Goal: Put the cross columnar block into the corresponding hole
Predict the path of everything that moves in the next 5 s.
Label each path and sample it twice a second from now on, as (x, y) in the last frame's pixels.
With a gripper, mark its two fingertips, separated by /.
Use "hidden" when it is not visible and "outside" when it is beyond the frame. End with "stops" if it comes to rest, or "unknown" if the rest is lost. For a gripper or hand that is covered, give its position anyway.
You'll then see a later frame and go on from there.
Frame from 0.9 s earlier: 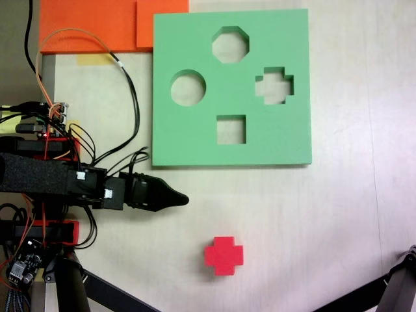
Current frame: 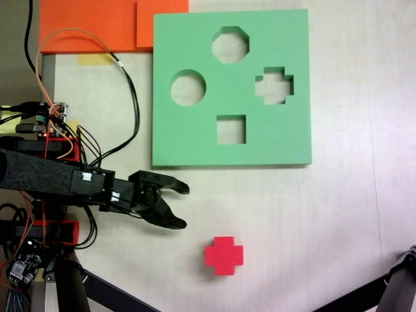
red cross-shaped block: (224, 256) (224, 256) (224, 256) (224, 256) (221, 248) (212, 227) (249, 144) (271, 93) (274, 83) (275, 81) (277, 81)
black robot gripper: (188, 191)/(186, 226) (203, 204)/(193, 252) (232, 233)/(224, 285) (228, 229)/(222, 281) (222, 230)/(217, 270) (211, 204)/(204, 246) (243, 120)/(239, 162) (262, 70)/(259, 111) (264, 61)/(262, 102) (269, 59)/(270, 102) (265, 51)/(273, 102)

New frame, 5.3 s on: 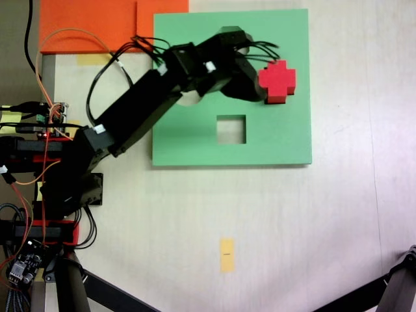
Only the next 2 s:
black robot gripper: (250, 42)/(265, 97) (210, 155)/(223, 199) (194, 198)/(201, 213) (189, 201)/(190, 204) (188, 200)/(188, 202)

